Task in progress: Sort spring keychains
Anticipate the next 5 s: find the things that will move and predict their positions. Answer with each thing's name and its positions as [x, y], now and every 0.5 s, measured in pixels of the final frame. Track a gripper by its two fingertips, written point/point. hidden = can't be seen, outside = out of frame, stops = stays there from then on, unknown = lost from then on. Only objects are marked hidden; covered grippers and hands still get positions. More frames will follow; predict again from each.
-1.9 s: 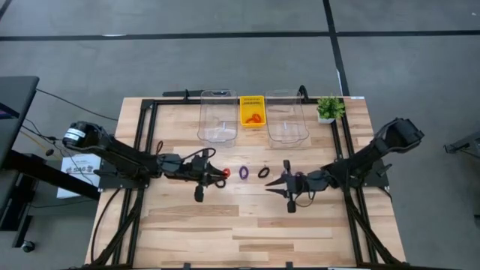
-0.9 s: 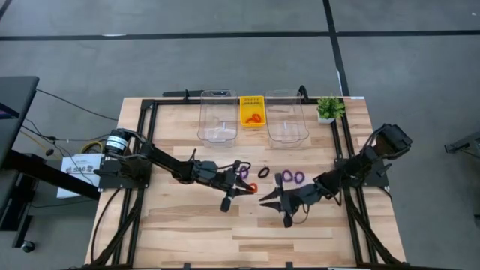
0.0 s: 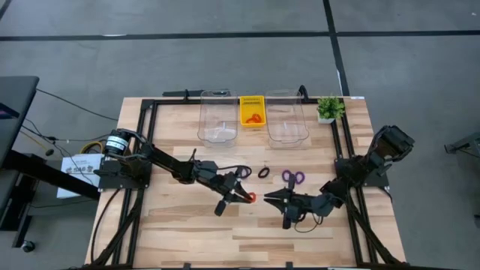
red spring keychain: [251, 197] [249, 202] [249, 202] [250, 202] [250, 202] [250, 203] [250, 200] [250, 192] [248, 180] [246, 157] [251, 122]
robot's left gripper: [252, 201]/[251, 203] [249, 206]/[248, 208] [250, 205]/[248, 207] [250, 205]/[248, 207] [250, 205]/[248, 207] [250, 205]/[249, 207] [249, 205]/[248, 207] [250, 202]/[248, 204] [241, 187]/[240, 192] [231, 177]/[230, 185] [228, 175]/[227, 183]
robot's right gripper: [264, 199]/[264, 196] [264, 199]/[264, 196] [261, 202]/[260, 199] [258, 204]/[258, 201] [255, 206]/[254, 200] [251, 206]/[250, 198] [252, 196]/[252, 195] [256, 177]/[256, 177] [254, 182]/[254, 182] [250, 133]/[250, 133] [259, 93]/[260, 92]

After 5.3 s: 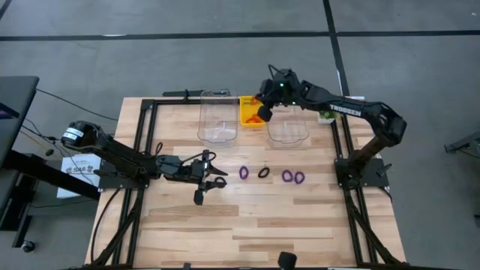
red spring keychain: [254, 100] [252, 109] [251, 115] stops
robot's right gripper: [255, 98]/[256, 97] [249, 102]/[251, 100] [253, 108]/[254, 103] [273, 158]/[272, 153] [297, 189]/[297, 185] [298, 180]/[298, 177] [289, 181]/[289, 177] [286, 182]/[286, 179] [286, 182]/[285, 180] [284, 180]/[283, 179] [283, 176]/[283, 175]

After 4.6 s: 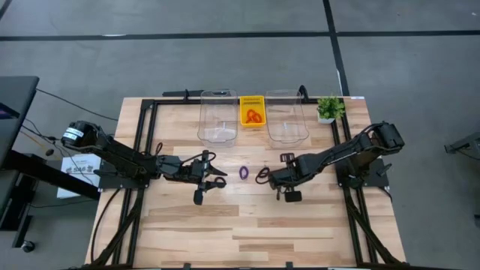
robot's right gripper: [284, 179]/[284, 179] [283, 176]/[283, 175] [283, 150]/[283, 150] [283, 124]/[283, 123] [280, 122]/[280, 121] [281, 118]/[281, 118] [282, 117]/[282, 117] [280, 121]/[280, 120] stops

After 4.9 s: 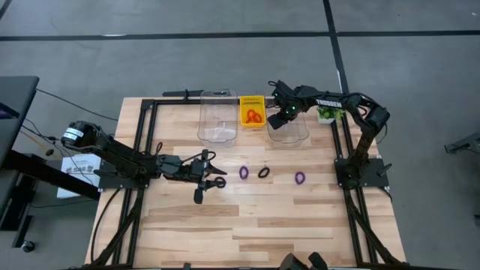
robot's right gripper: [280, 122]/[282, 121] [280, 122]/[282, 121] [280, 120]/[282, 119] [293, 116]/[295, 115] [308, 150]/[309, 148] [308, 170]/[308, 167] [305, 183]/[305, 180] [302, 184]/[302, 181] [299, 181]/[298, 179] [298, 182]/[297, 181] [299, 186]/[299, 186]

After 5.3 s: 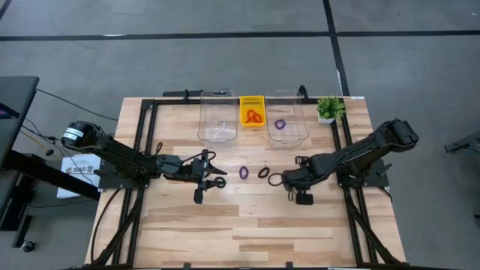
robot's right gripper: [297, 185]/[297, 185] [300, 187]/[300, 186] [301, 188]/[301, 187] [300, 193]/[300, 187] [299, 197]/[299, 190] [300, 193]/[300, 192] [296, 188]/[296, 188] [285, 162]/[285, 161] [280, 119]/[281, 119] stops

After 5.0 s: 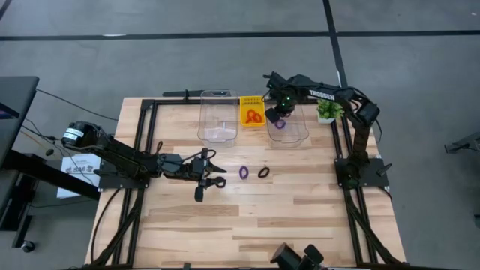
robot's left gripper: [227, 173]/[226, 180] [227, 173]/[226, 180] [227, 173]/[226, 180] [227, 173]/[226, 180] [227, 173]/[226, 180] [227, 173]/[226, 180] [227, 173]/[226, 180] [233, 175]/[233, 182] [249, 176]/[249, 182] [244, 174]/[244, 181] [244, 175]/[244, 181]
robot's right gripper: [280, 116]/[281, 116] [280, 119]/[281, 119] [280, 121]/[281, 119] [279, 122]/[283, 119] [281, 111]/[285, 108] [295, 132]/[298, 127] [298, 174]/[298, 168] [290, 184]/[290, 178] [291, 191]/[291, 185] stops

